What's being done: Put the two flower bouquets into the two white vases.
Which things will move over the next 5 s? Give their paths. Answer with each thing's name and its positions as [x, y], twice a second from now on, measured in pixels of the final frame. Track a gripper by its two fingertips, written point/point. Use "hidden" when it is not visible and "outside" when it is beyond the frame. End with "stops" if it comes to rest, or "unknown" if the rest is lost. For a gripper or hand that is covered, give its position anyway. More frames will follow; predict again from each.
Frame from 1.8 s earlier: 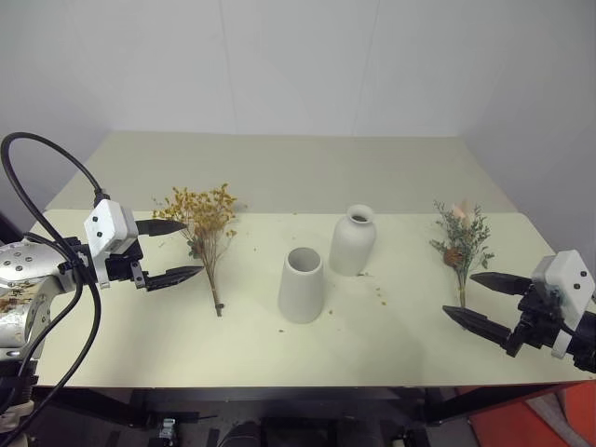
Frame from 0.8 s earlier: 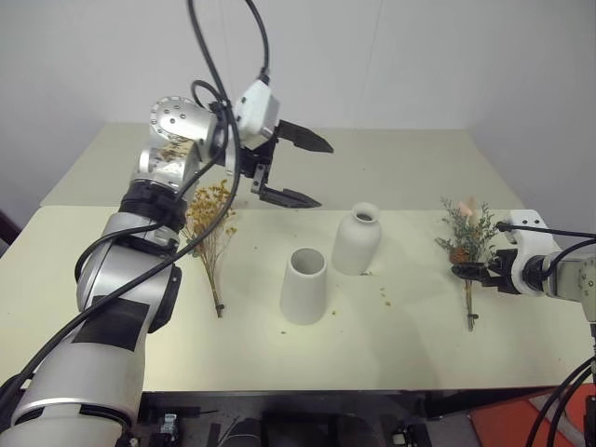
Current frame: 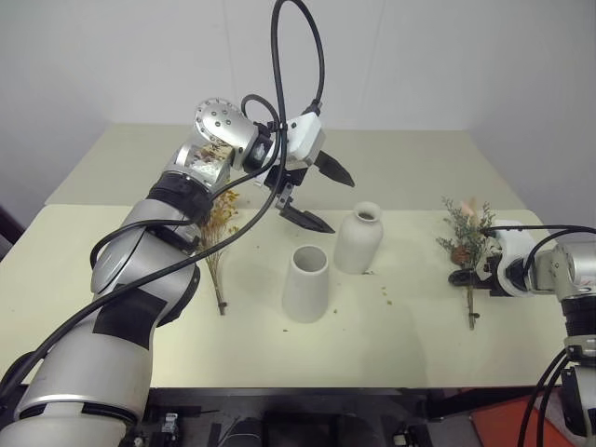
green bouquet with pine cone: [468, 250] [470, 241] [479, 202] [481, 91] [446, 69] [423, 86] [407, 121] [360, 188] stops
left gripper: [355, 185]/[335, 232] [349, 186]/[331, 232] [338, 182]/[322, 228] [313, 177]/[303, 221] [299, 182]/[294, 223] [294, 184]/[290, 224] [294, 184]/[289, 225] [292, 182]/[288, 223] [262, 174]/[265, 216] [219, 184]/[241, 215] [188, 213]/[219, 229]
right gripper: [476, 274]/[449, 278] [475, 269]/[458, 272] [475, 240]/[468, 242] [453, 157]/[445, 158] [408, 134]/[402, 133] [384, 150]/[377, 148] [377, 175]/[363, 174] [379, 198]/[338, 207] [418, 210]/[377, 233] [432, 190]/[404, 235] [387, 194]/[377, 249]

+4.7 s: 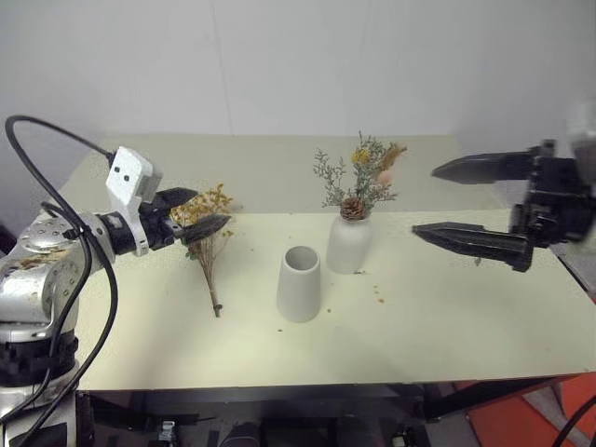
green bouquet with pine cone: [358, 186] [365, 187] [365, 187] [365, 187] [365, 187] [365, 187] [372, 188] stops
yellow flower bouquet: [206, 234] [206, 234] [206, 234] [206, 234] [213, 233] [178, 177] [197, 74] [275, 64] [306, 75] [316, 98] [330, 120]
left gripper: [198, 193]/[231, 217] [181, 226]/[211, 237] [193, 248]/[221, 253] [201, 260]/[228, 264] [210, 261]/[215, 262] [176, 228]/[182, 230] [221, 142]/[223, 145] [291, 138]/[292, 141] [321, 156]/[323, 159] [328, 189]/[330, 193] [331, 204]/[331, 215]
right gripper: [431, 173]/[412, 229] [358, 208]/[354, 263] [344, 214]/[340, 263] [346, 214]/[339, 263] [346, 214]/[339, 264] [348, 212]/[343, 262] [359, 210]/[347, 260] [383, 224]/[358, 266] [402, 241]/[370, 275] [405, 249]/[374, 285] [403, 250]/[372, 287]

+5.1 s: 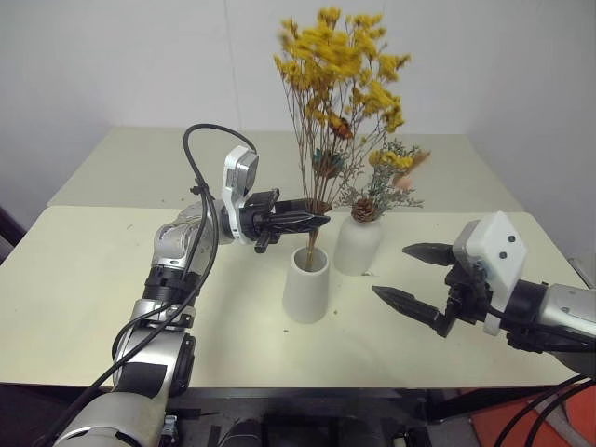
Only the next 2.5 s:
yellow flower bouquet: [333, 124] [330, 173] [324, 224] [320, 230] stops
left gripper: [332, 206]/[331, 219] [314, 214]/[310, 239] [291, 225]/[285, 259] [263, 222]/[262, 257] [235, 215]/[240, 255] [216, 209]/[227, 250]
right gripper: [402, 250]/[372, 287] [400, 253]/[371, 292] [401, 256]/[373, 295] [435, 258]/[404, 296] [491, 258]/[454, 295] [523, 261]/[486, 299]

